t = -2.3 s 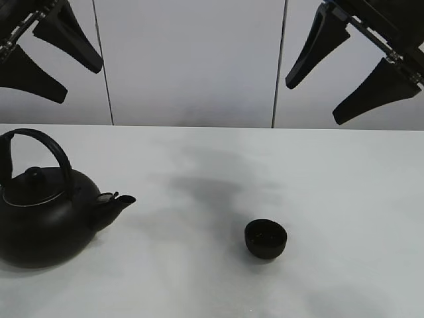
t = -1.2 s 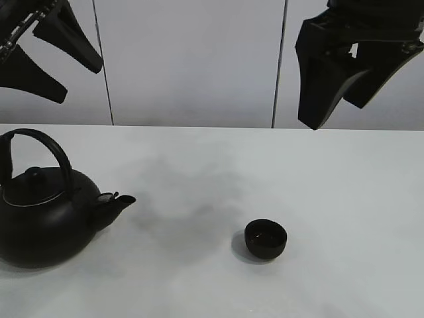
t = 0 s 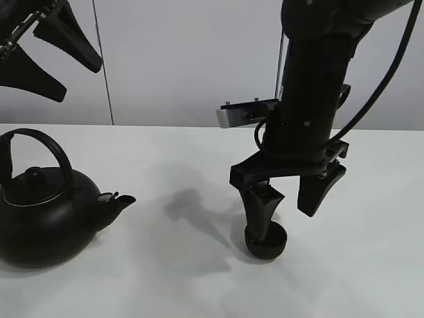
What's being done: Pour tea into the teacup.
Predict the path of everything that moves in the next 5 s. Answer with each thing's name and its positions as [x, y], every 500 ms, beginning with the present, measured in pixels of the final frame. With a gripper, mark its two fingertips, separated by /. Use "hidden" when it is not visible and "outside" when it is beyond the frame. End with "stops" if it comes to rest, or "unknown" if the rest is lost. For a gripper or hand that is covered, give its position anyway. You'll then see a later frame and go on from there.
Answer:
small black teacup: [266, 239] [266, 239] [266, 239] [268, 235] [268, 225] [235, 205] [192, 218] [184, 230] [183, 233] stops
right gripper: [258, 238]/[307, 213] [248, 251]/[299, 227] [245, 250]/[296, 226] [249, 246]/[291, 228] [250, 238]/[284, 225] [215, 216]/[251, 205] [173, 230]/[211, 218] [166, 244]/[204, 230] [165, 236]/[207, 221] [162, 221]/[211, 204] outside

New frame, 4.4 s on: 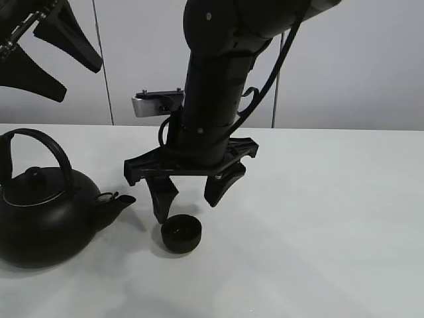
left gripper: [99, 68]/[62, 97] [99, 68]/[62, 97] [99, 68]/[62, 97] [99, 68]/[62, 97] [99, 68]/[62, 97] [99, 68]/[62, 97] [99, 68]/[62, 97] [99, 68]/[63, 97] [96, 57]/[60, 82] outside outside

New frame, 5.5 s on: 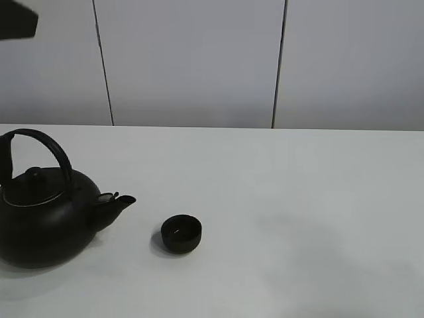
black teapot: [48, 208] [48, 208] [48, 208] [48, 208] [48, 208] [44, 207] [44, 202] [60, 187] [93, 174] [89, 176] [87, 178]
left gripper: [36, 20]/[34, 30] [10, 87]/[8, 99] outside outside [23, 150]/[5, 174] [21, 151]/[9, 166] [23, 149]/[17, 155] [37, 133]/[31, 139] [71, 123]/[63, 131] [72, 124]/[66, 133] [71, 124]/[65, 135]

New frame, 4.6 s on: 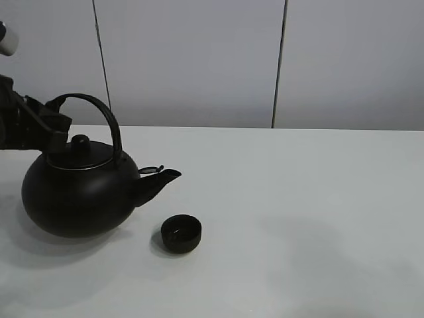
black teapot: [87, 177] [87, 178] [84, 180] [82, 181] [90, 183] [91, 184] [90, 185] [86, 187] [83, 189] [84, 176] [87, 159]
left gripper: [70, 124]/[65, 134] [72, 125]/[66, 135] [72, 125]/[65, 135] [72, 126]/[64, 134] [82, 127]/[75, 133] [83, 128]/[77, 134] [83, 129]/[76, 135] [82, 131]/[76, 136] [82, 132]/[75, 138] [71, 123]/[65, 129] [58, 111]/[52, 118]

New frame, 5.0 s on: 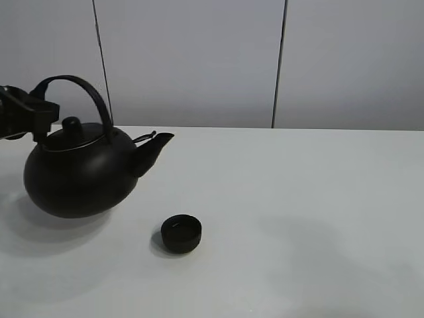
black teapot: [87, 159] [49, 181] [53, 201] [51, 208] [52, 209] [55, 210] [53, 212] [52, 214] stops
left gripper: [58, 111]/[52, 118] [22, 132]/[17, 136] [32, 149]/[26, 154] [32, 155]/[27, 159] [34, 156]/[28, 160] [37, 155]/[33, 160] [31, 155]/[27, 160] [17, 154]/[29, 169] [5, 152]/[30, 178] outside outside

